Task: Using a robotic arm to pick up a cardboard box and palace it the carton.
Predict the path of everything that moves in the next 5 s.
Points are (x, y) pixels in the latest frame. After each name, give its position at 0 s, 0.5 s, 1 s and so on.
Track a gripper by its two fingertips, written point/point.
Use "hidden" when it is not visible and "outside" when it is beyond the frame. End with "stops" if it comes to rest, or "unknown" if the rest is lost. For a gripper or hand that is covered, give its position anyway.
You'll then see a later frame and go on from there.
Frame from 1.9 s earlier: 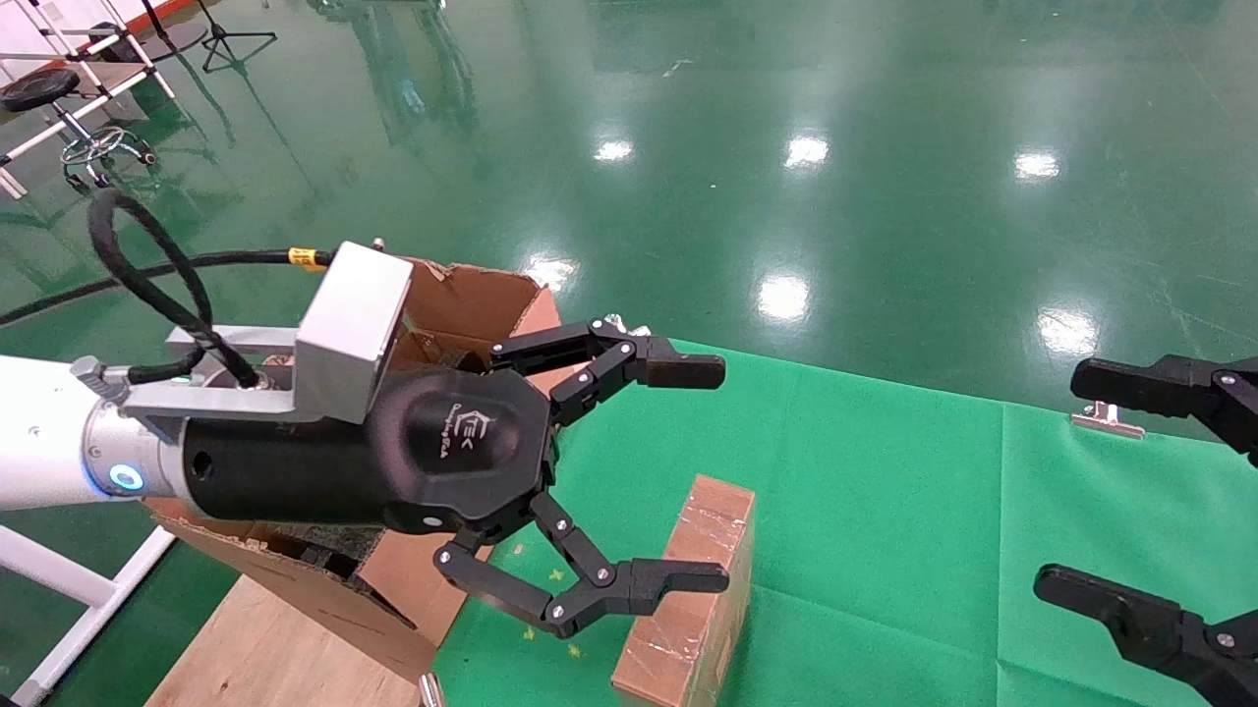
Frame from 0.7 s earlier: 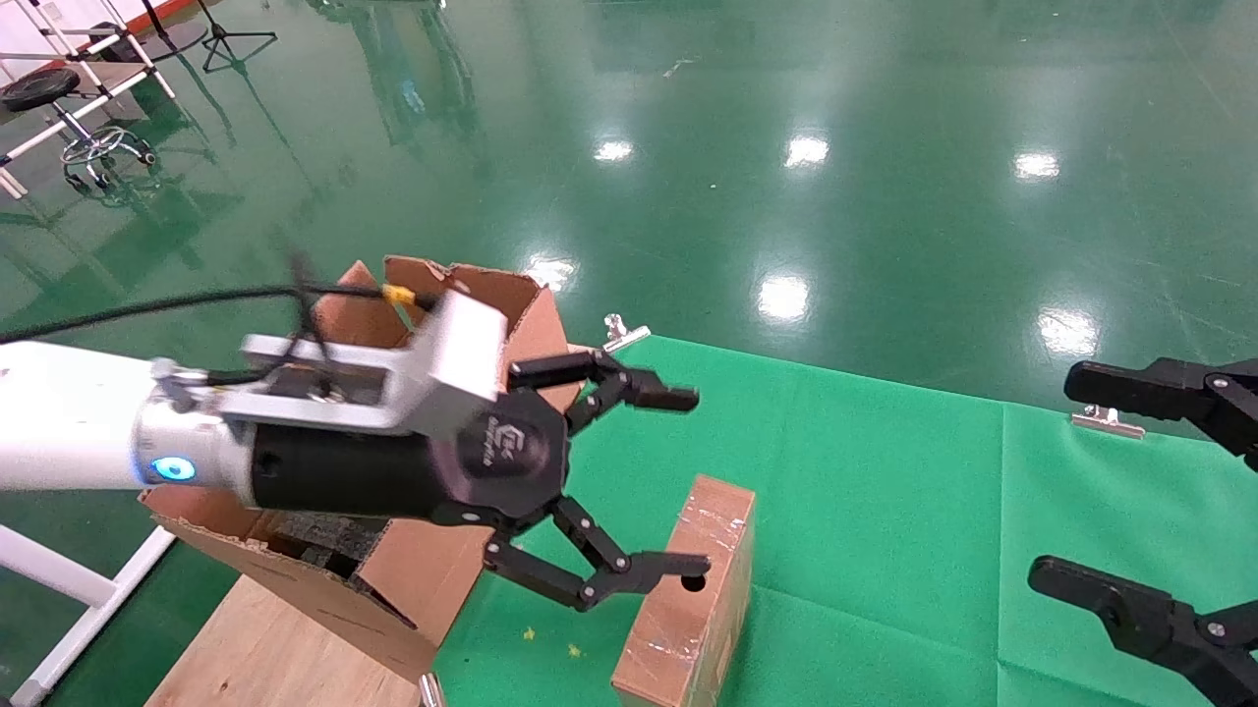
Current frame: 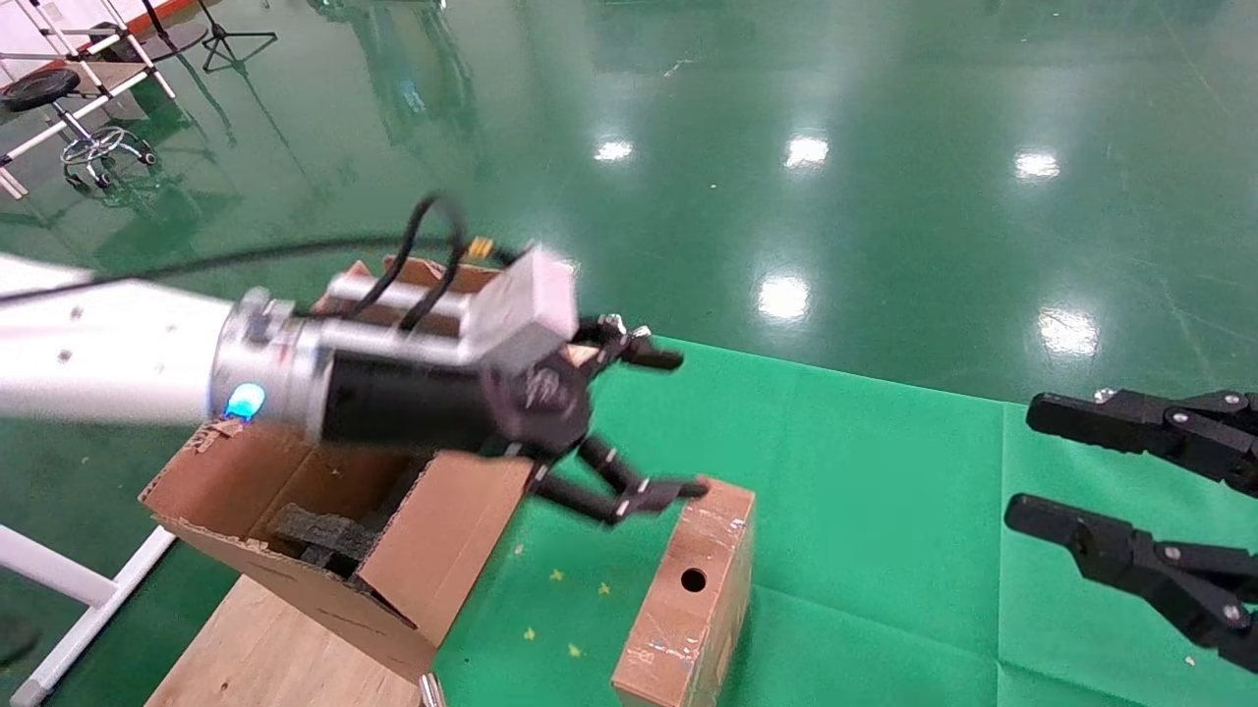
small taped cardboard box: (690, 607) (690, 607) (690, 607) (690, 607) (690, 607) (690, 607) (686, 606) (658, 555) (580, 362) (421, 344) (296, 340)
robot's left gripper: (692, 506)/(686, 392) (746, 483)/(720, 389) (734, 535)/(680, 460) (758, 608)/(692, 530) (751, 615)/(690, 536) (745, 608)/(687, 529) (744, 604)/(692, 535) (736, 546)/(707, 508) (610, 276)/(594, 258) (388, 164)/(372, 148) (314, 293)/(299, 278)
robot's right gripper: (1212, 595)/(1237, 468) (1200, 544)/(1210, 502) (1201, 527)/(1204, 517) (1201, 527)/(1203, 517) (1201, 527)/(1204, 517) (1201, 530)/(1205, 514) (1202, 558)/(1216, 491) (1222, 615)/(1252, 458) (1246, 652)/outside stops

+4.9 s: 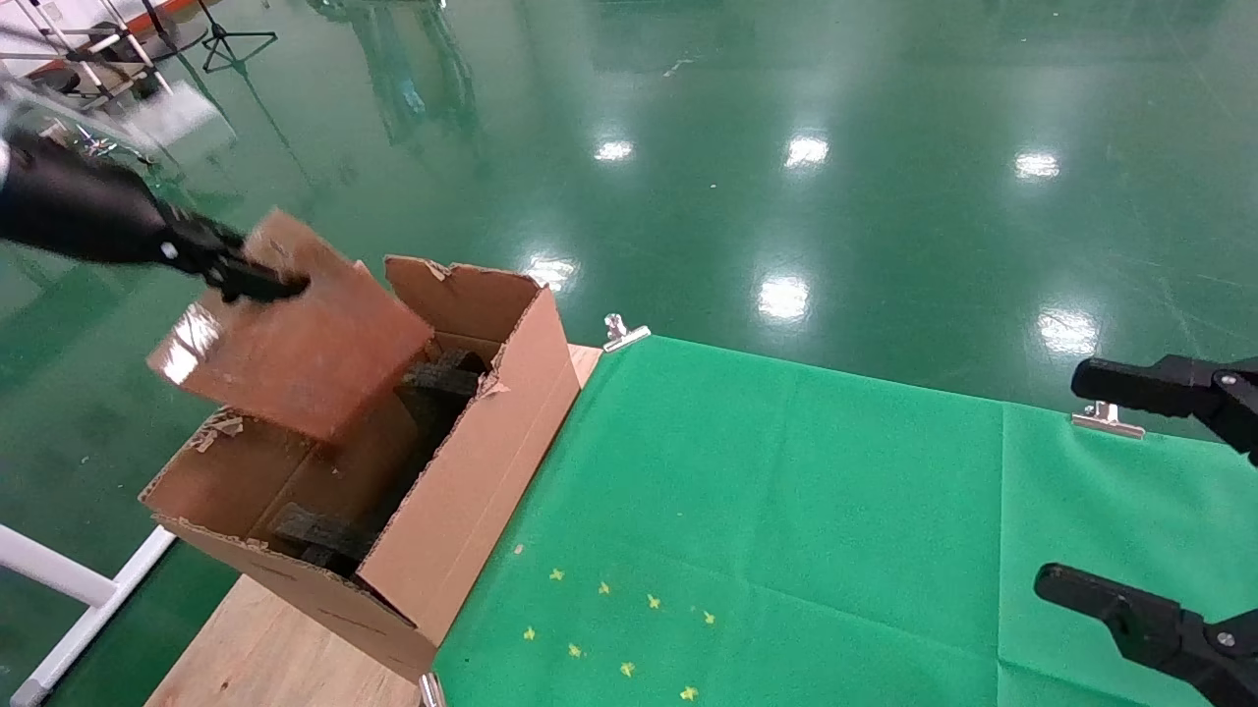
small taped cardboard box: (295, 330) (300, 381) (307, 426) (316, 445) (326, 459) (330, 459) (337, 451) (369, 472) (387, 489) stops
robot's left gripper: (315, 272)/(300, 257) (304, 328)/(290, 314) (305, 384)/(292, 372) (319, 407)/(307, 397) (340, 435)/(328, 425) (349, 439)/(337, 429) (350, 449)/(328, 430) (356, 410)/(316, 378) (393, 347)/(347, 309) (442, 340)/(400, 299) (547, 360)/(513, 309)

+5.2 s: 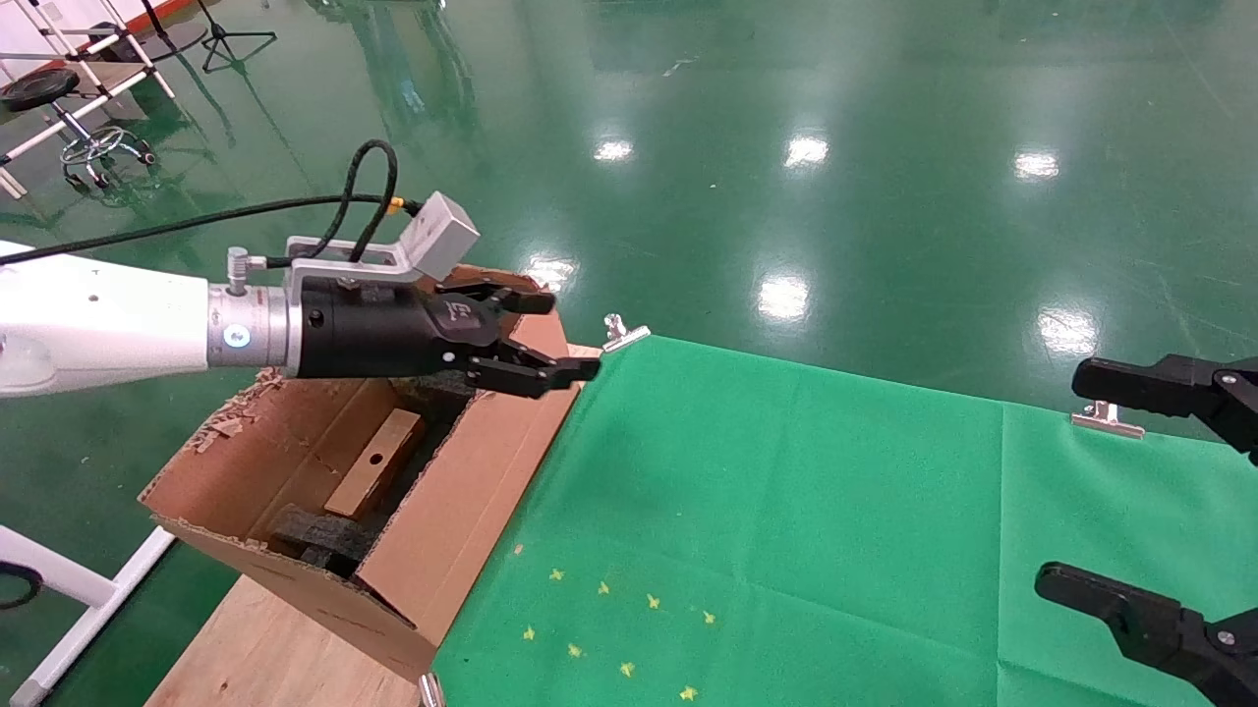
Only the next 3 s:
robot's left gripper: (583, 371)/(553, 314) (655, 416)/(635, 331) (691, 522)/(690, 379) (688, 614)/(702, 425) (689, 596)/(700, 416) stops

